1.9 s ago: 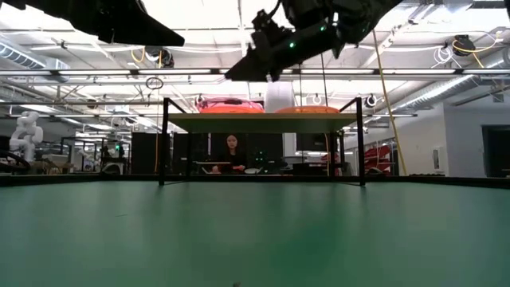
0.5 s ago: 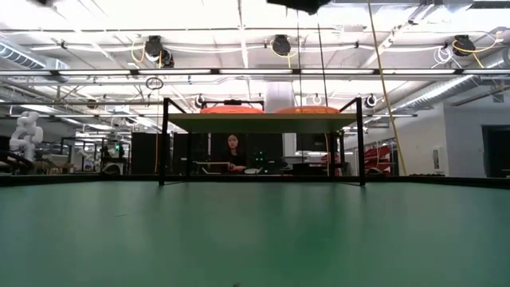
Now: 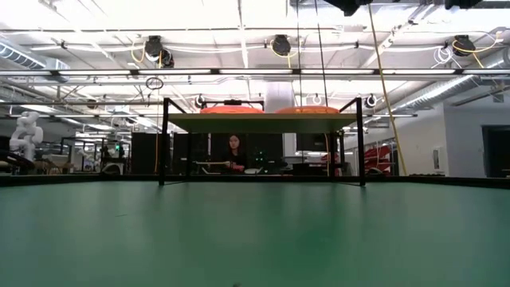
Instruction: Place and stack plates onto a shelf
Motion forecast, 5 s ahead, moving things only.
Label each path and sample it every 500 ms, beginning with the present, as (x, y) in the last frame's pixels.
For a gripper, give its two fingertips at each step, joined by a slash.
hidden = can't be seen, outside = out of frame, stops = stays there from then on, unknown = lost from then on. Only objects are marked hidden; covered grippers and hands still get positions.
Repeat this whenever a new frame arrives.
translucent green plate: hidden hidden hidden (2, 190) (3, 190) (4, 190) (5, 167) (6, 184) (9, 190) (10, 190) (18, 189)
robot's right gripper: outside outside outside outside outside outside/(312, 5) stops

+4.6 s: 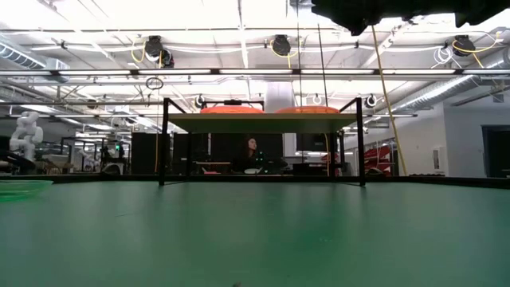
translucent green plate: (10, 190) (21, 189) (32, 189) (33, 189) (33, 189) (35, 188) (48, 164) (104, 97) (189, 61) (234, 77) (237, 95)
robot's left gripper: outside outside outside outside outside outside outside (69, 89)/(69, 89) (179, 56)/(179, 56) (233, 69)/(233, 69) (223, 96)/(223, 97)
robot's right gripper: outside/(312, 7) outside/(312, 7) outside/(312, 7) outside/(312, 7) outside/(312, 7) outside/(312, 7) (314, 1)/(312, 10) outside outside outside outside/(358, 0)

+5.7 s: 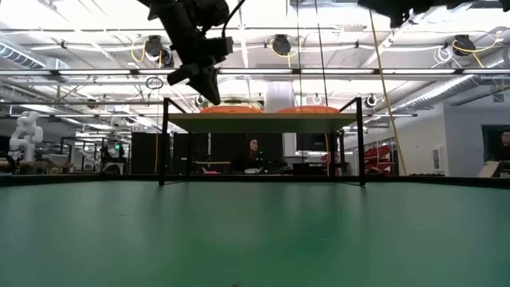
robot's right gripper: outside outside/(385, 3) (401, 17)/(400, 21) (397, 40)/(397, 40) (395, 44)/(395, 45) stops

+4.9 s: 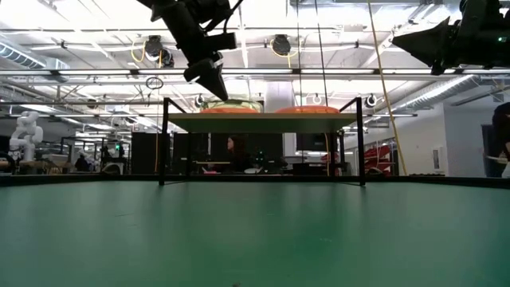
robot's left gripper: (228, 99)/(227, 100) (227, 103)/(226, 105) (230, 66)/(231, 68) (224, 62)/(226, 62) outside outside (149, 35)/(147, 29) (147, 68)/(145, 62) (146, 72)/(146, 71) (142, 95)/(142, 95) (142, 96)/(142, 96)

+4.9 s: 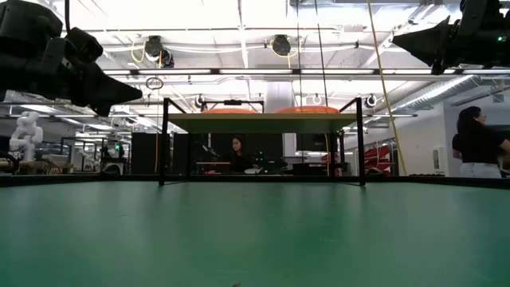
robot's left gripper: (142, 95)/(142, 95) (137, 108)/(137, 108) (133, 86)/(133, 86) (128, 80)/(126, 78) stops

